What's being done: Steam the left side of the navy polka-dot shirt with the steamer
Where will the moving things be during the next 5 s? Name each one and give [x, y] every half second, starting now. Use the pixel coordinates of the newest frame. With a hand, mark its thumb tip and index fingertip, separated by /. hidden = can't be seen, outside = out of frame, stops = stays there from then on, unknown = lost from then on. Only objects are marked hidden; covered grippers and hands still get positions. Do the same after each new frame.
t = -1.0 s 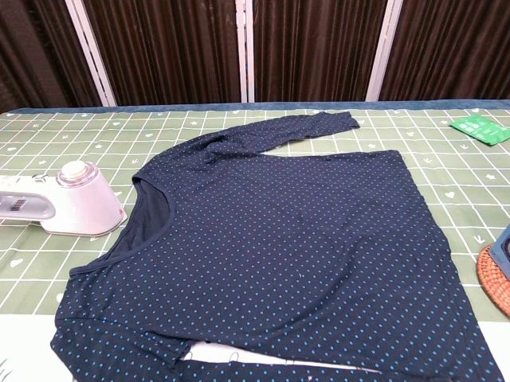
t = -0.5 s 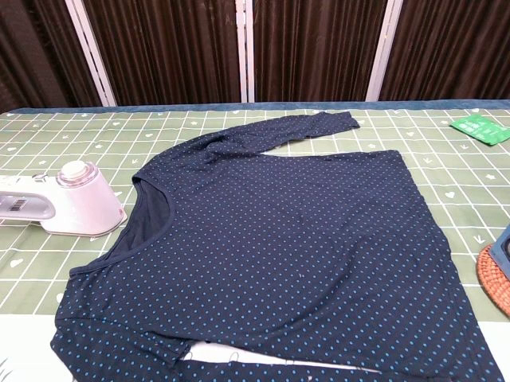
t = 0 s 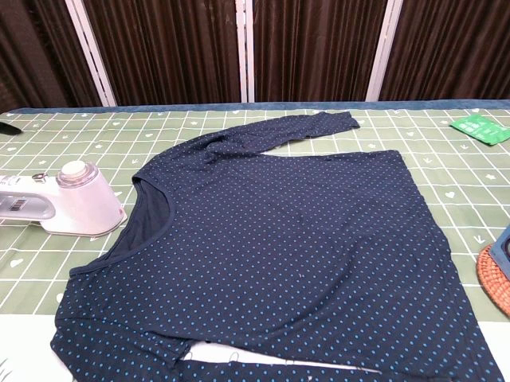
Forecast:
white handheld steamer: [62, 201] [62, 201] [62, 201] [58, 191] [77, 171] [157, 162] [201, 189] [210, 199] [234, 218] [258, 236] [251, 234]
five-fingered robot hand: [0, 203]/[22, 131] [35, 208]/[68, 137] [48, 205]/[80, 141] [43, 193]/[54, 163] [60, 174]/[67, 148] [143, 161]/[151, 134] [191, 185]/[199, 160] [201, 198]/[209, 173] [223, 216]/[233, 189] [245, 231]/[257, 204] [238, 229]/[250, 202]

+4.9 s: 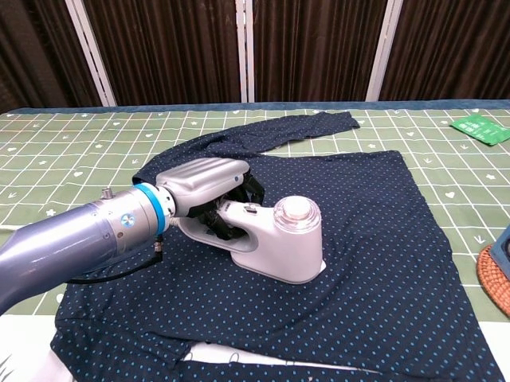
white handheld steamer: [260, 238] [214, 216] [184, 206] [207, 234] [227, 266] [222, 263] [195, 250] [176, 251] [205, 274] [205, 248] [139, 198]
five-fingered robot hand: [247, 233]/[259, 206] [204, 213]/[215, 187] [173, 204]/[184, 177] [195, 230]/[210, 203] [210, 258]/[229, 231] [206, 255]/[225, 228] [178, 243]/[197, 216] [159, 245]/[178, 219] [186, 264]/[206, 237] [186, 240]/[205, 211] [122, 196]/[134, 167]

